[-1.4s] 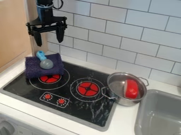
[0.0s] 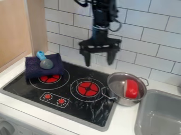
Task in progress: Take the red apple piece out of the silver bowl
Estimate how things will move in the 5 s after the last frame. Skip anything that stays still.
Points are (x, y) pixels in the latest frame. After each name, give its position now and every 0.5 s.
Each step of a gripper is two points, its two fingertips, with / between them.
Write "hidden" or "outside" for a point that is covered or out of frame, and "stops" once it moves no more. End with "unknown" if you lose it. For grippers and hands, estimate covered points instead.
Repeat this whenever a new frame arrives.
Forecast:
red apple piece: (131, 89) (131, 89) (132, 89) (132, 86) (132, 85) (131, 75) (120, 63) (83, 58) (55, 68) (47, 77) (40, 85)
silver bowl with two handles: (126, 89) (126, 89) (127, 89) (128, 86) stops
black robot gripper: (88, 66)/(109, 65) (104, 73)/(126, 73) (119, 82)/(141, 84) (122, 86)/(142, 88) (124, 86)/(141, 88) (122, 75)/(139, 76) (111, 63)/(128, 64) (74, 59)/(91, 57) (46, 70)/(63, 67) (38, 79)/(56, 75) (31, 87)/(48, 83)

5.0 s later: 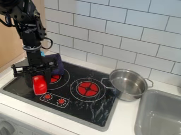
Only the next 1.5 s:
black robot gripper: (31, 87)/(48, 83) (26, 91)/(49, 87) (25, 93)/(49, 89) (23, 82)/(50, 77)

